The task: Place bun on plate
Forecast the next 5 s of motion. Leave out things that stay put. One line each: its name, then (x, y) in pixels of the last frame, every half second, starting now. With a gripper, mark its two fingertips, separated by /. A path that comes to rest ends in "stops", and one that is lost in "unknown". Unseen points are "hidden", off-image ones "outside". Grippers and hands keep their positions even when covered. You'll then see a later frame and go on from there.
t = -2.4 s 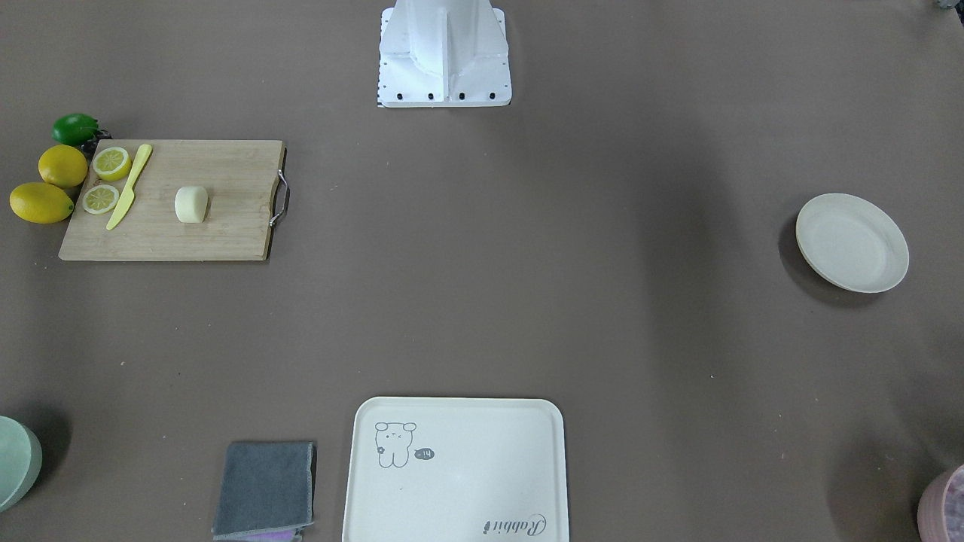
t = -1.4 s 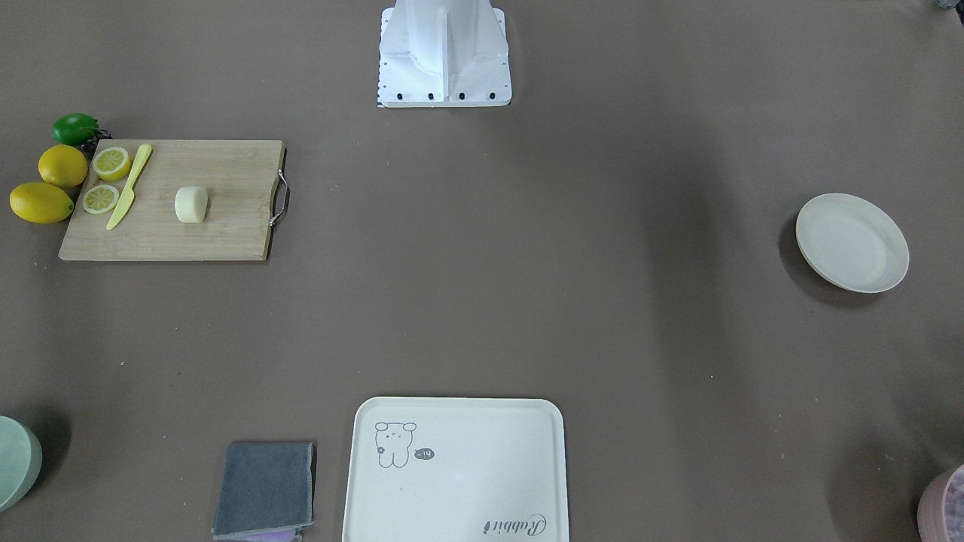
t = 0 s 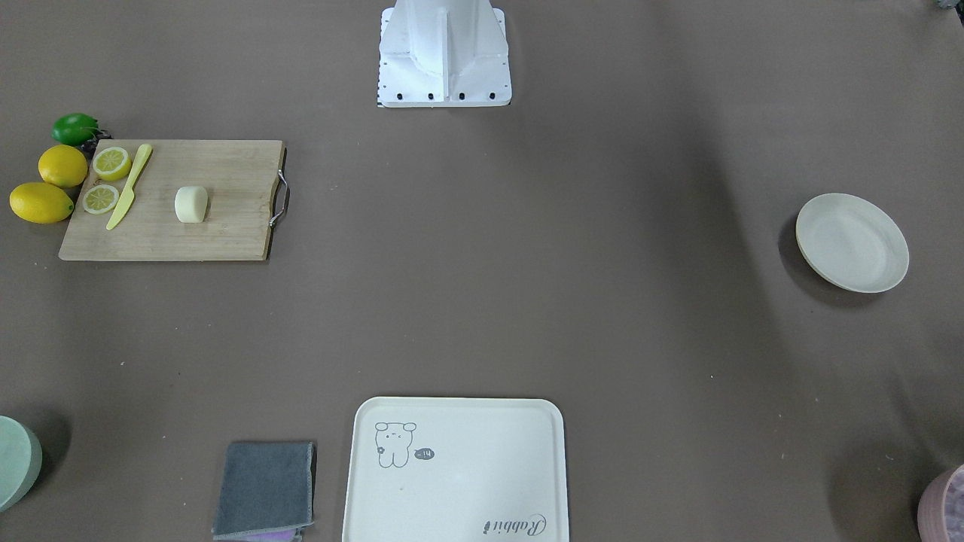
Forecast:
robot's left gripper: outside outside outside outside outside outside outside/(949, 242) (946, 258)/(902, 244) (912, 259)/(873, 245) (901, 261)/(869, 250) (886, 258)/(880, 256)

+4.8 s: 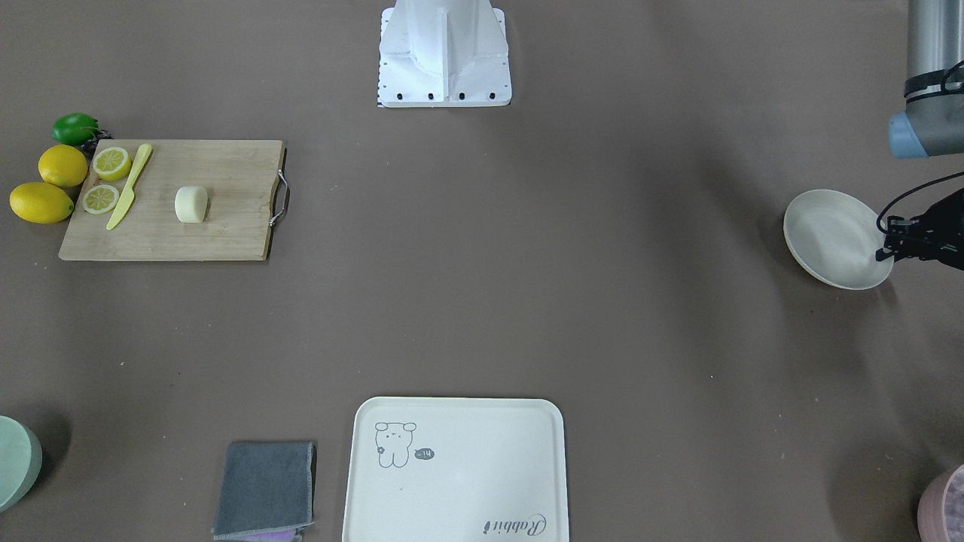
round cream plate: (839, 239) (842, 247) (844, 255) (759, 261) (645, 265) (548, 265) (506, 255) (464, 244) (452, 240) stops
robot's left gripper: (888, 258)/(877, 255) (890, 260)/(884, 258) (906, 268)/(903, 267) (893, 290)/(891, 289) (758, 285)/(756, 284) (599, 273)/(596, 272) (525, 247)/(522, 246) (509, 242)/(506, 241) (531, 250)/(494, 234) (594, 281)/(547, 263) (712, 319)/(660, 302)
robot's right gripper: outside outside outside outside outside outside (1, 307)/outside (12, 302)/outside (23, 301)/outside (41, 305)/outside (55, 299)/outside

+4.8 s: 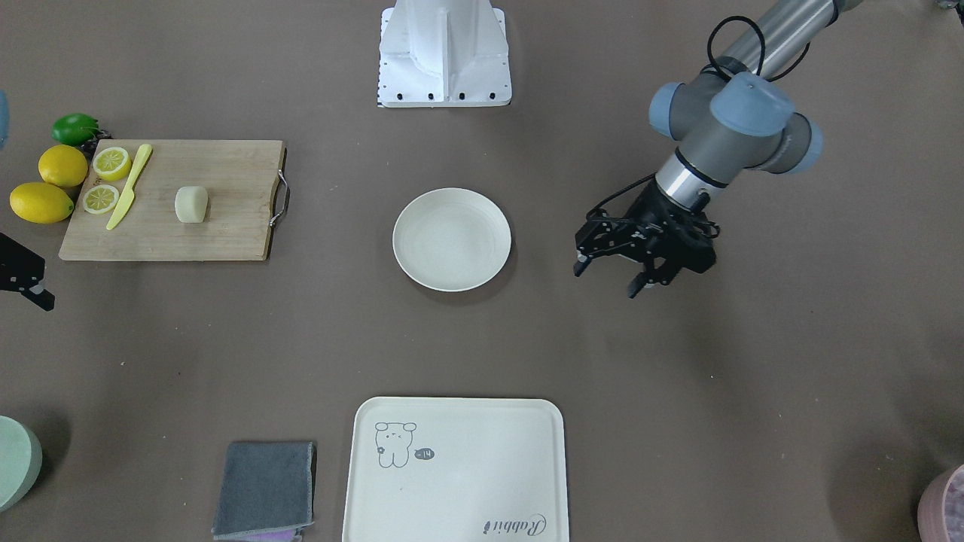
pale steamed bun: (191, 203) (191, 203) (191, 203) (191, 203) (191, 203) (191, 203) (191, 203) (192, 204) (193, 205) (234, 219) (281, 235)
robot's left gripper: (654, 301)/(604, 281) (765, 335)/(710, 320) (818, 347)/(759, 327) (816, 346)/(757, 323) (815, 333)/(756, 309) (812, 335)/(753, 310) (812, 337)/(753, 313) (819, 345)/(758, 323) (820, 345)/(760, 324) (818, 343)/(758, 321) (813, 341)/(752, 319)
robot's right gripper: (51, 306)/outside (54, 284)/outside (58, 239)/outside (150, 228)/(94, 243) (204, 220)/(151, 231) (204, 204)/(152, 213) (210, 198)/(162, 206) (210, 201)/(178, 205) (197, 205)/(189, 206) (199, 205)/(193, 207) (287, 236)/(282, 238)

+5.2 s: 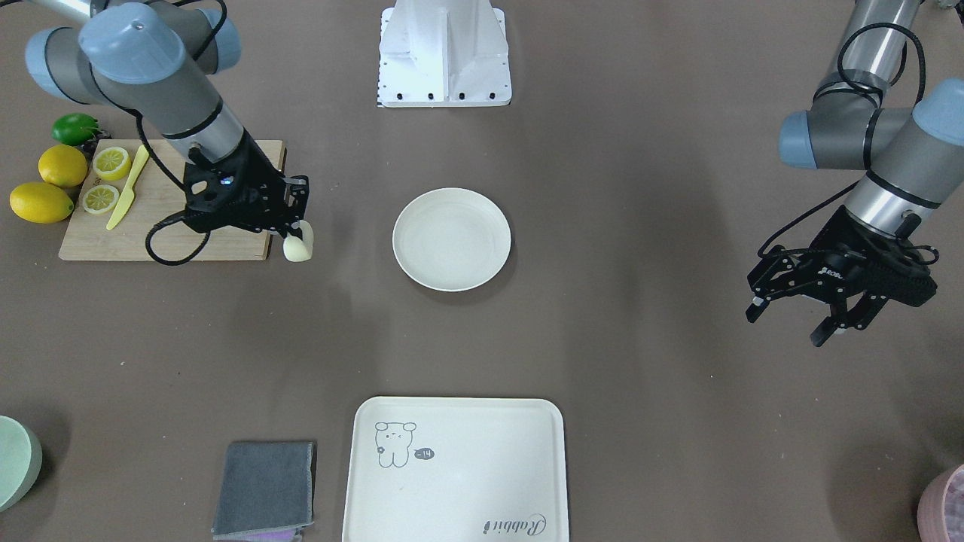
pale steamed bun: (298, 241) (357, 227) (417, 212) (447, 213) (445, 230) stops
robot's left gripper: (803, 342)/(743, 320) (774, 341)/(716, 319) (765, 336)/(709, 316) (764, 334)/(709, 316) (755, 331)/(702, 313) (790, 337)/(735, 322) (910, 338)/(853, 328) outside outside outside outside
robot's right gripper: (325, 243)/(320, 245) (400, 232)/(395, 234) (438, 211)/(433, 214) (469, 190)/(437, 209) (473, 188)/(427, 216) (454, 211)/(403, 236) (385, 250)/(327, 268) (234, 283)/(167, 299) (63, 286)/outside outside outside

